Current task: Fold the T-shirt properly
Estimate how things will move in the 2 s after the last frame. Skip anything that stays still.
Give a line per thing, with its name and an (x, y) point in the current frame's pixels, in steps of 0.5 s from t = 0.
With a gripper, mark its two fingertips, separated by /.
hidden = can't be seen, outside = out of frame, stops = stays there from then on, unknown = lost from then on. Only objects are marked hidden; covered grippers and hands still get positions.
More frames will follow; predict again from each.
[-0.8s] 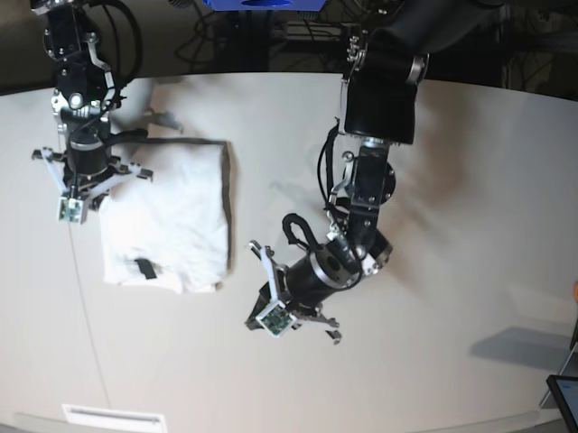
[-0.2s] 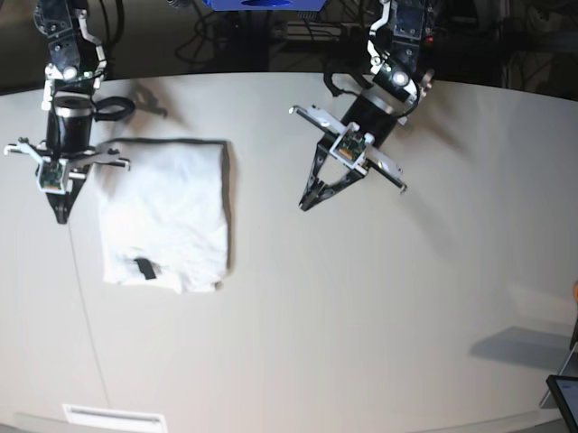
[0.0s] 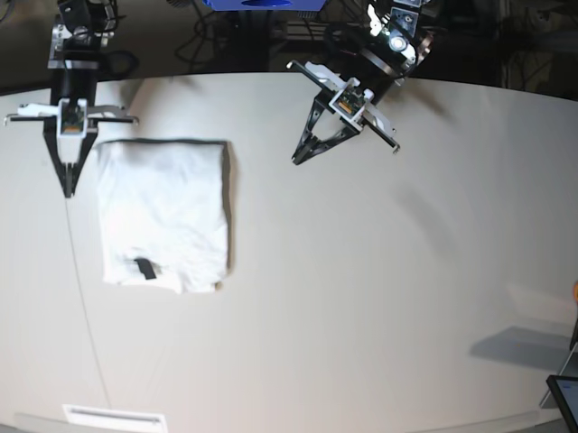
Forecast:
robot's left gripper: (300, 161)/(300, 161) (309, 81)/(309, 81) (320, 21)/(320, 21) outside (304, 24)/(304, 24)
robot's right gripper: (68, 197)/(67, 197) (69, 111)/(68, 111) (101, 32)/(101, 33) outside (155, 28)/(154, 28)

